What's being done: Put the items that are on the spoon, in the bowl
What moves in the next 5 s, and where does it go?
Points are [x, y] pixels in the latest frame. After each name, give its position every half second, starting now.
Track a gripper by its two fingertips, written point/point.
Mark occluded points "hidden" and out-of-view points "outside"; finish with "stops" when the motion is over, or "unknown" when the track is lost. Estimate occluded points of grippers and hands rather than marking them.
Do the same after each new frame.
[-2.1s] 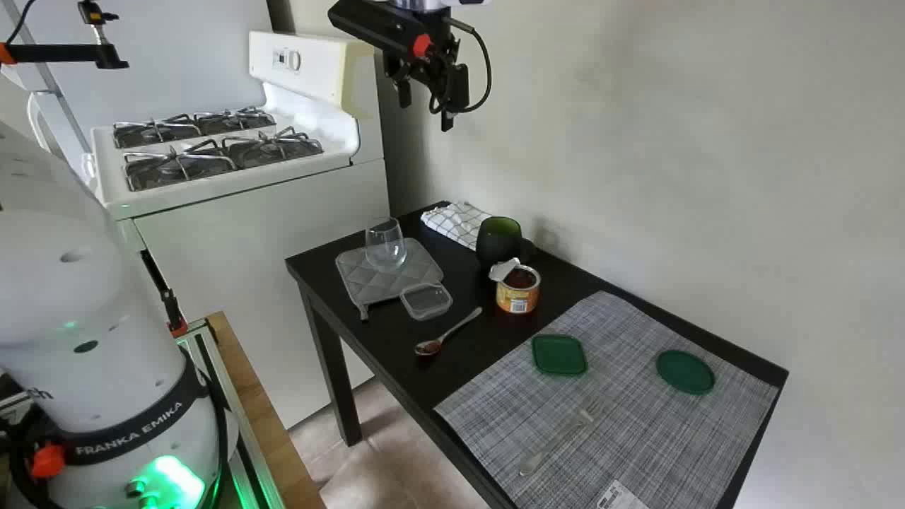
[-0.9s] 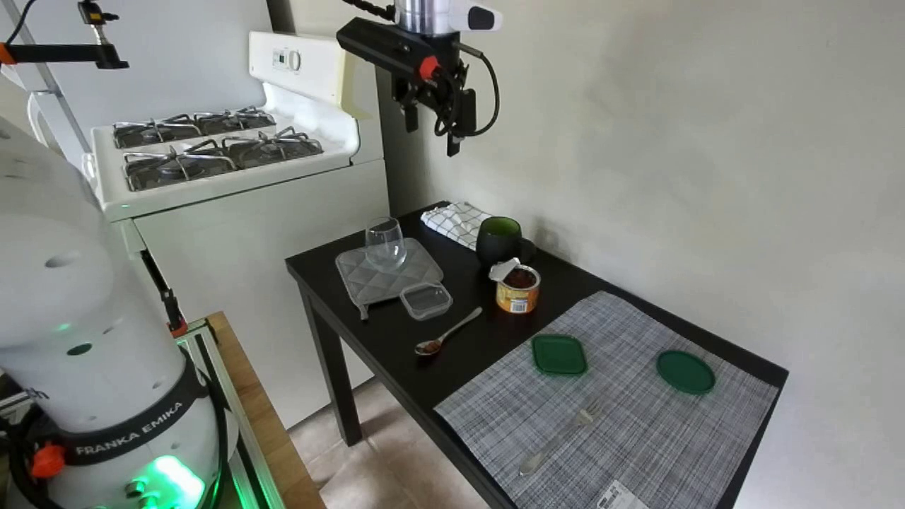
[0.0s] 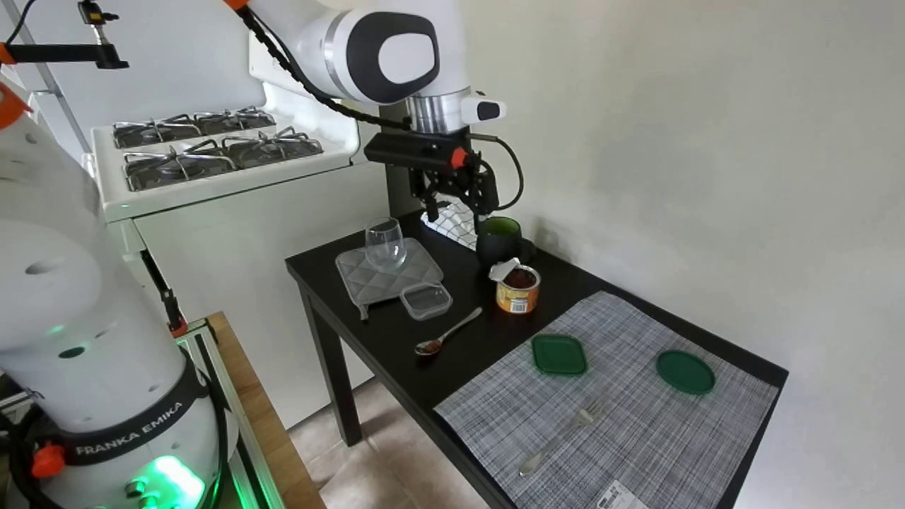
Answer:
gripper: [480, 231]/[436, 221] [484, 248]/[441, 236] [481, 266]/[441, 250] [483, 292]/[450, 269] [487, 315]/[457, 289] [488, 327]/[462, 302] [485, 335]/[457, 308] [476, 336]/[460, 319] [474, 331]/[471, 328] stops

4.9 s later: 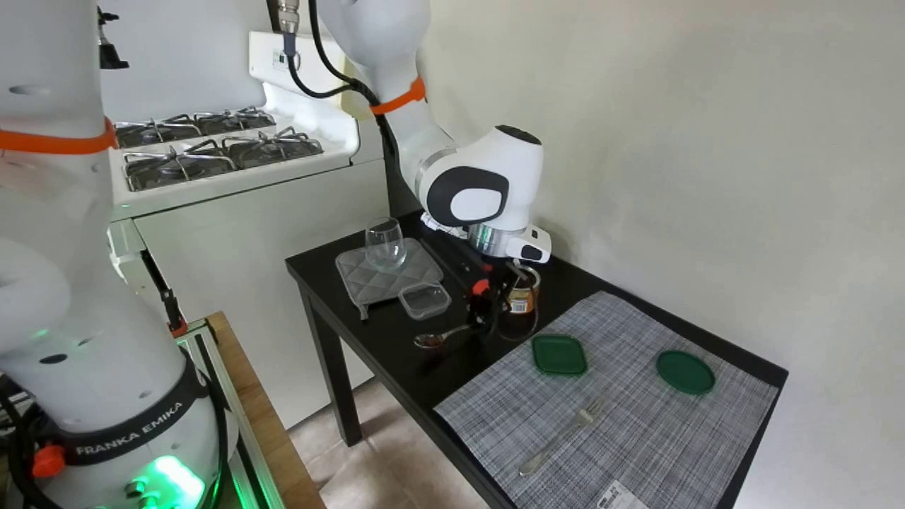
metal spoon: [448, 332] [446, 310] [448, 276] [446, 260] [442, 254] [440, 250] [440, 246] [441, 241] stops
dark red food pieces: [430, 339] [429, 317] [431, 284] [432, 270] [431, 265] [430, 262] [431, 259] stops
gripper: [476, 328]/[473, 324] [475, 307]/[471, 304] [474, 270]/[471, 267] [470, 248]/[467, 245] [465, 240]/[461, 238] [459, 230]/[455, 229] [460, 226]/[455, 225] [461, 215]/[456, 214] [458, 210]/[453, 209] [453, 212]/[448, 211] [451, 212]/[446, 210]

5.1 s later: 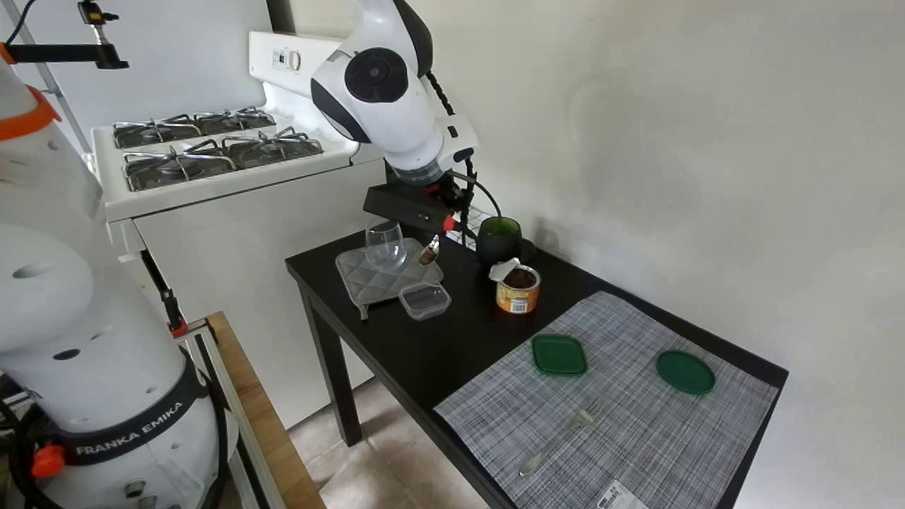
dark red food pieces: [430, 253] [431, 257] [431, 259] [434, 254] [433, 250] [427, 253] [425, 255] [426, 273] [428, 303] stops

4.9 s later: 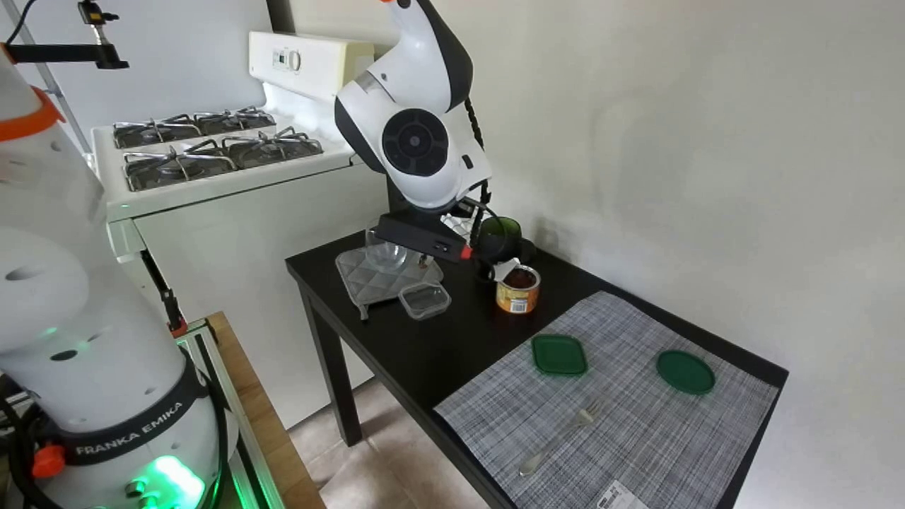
metal spoon: [430, 245] [430, 246] [440, 253] [448, 271] [447, 301] [451, 321] [457, 334] [457, 340] stops
gripper: [443, 211]/[439, 209] [440, 213]/[436, 211] [448, 221]/[444, 219] [461, 243]/[456, 242] [458, 277]/[453, 276] [464, 293]/[459, 292] [470, 308]/[465, 307] [471, 317]/[466, 316] [470, 320]/[465, 319] [471, 325]/[466, 323] [478, 329]/[456, 323]

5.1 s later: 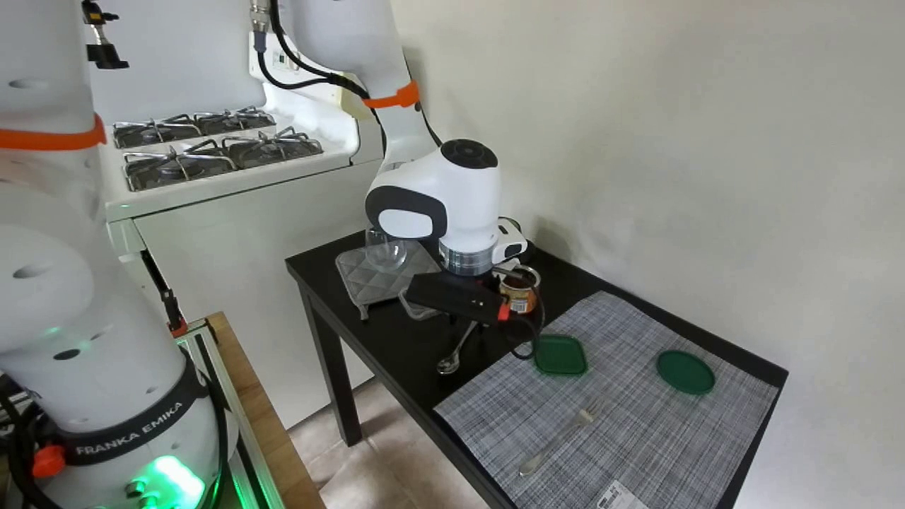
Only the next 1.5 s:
gripper: [480, 329]/[455, 322] [491, 315]/[447, 304] [478, 277]/[434, 263] [463, 244]/[420, 229]

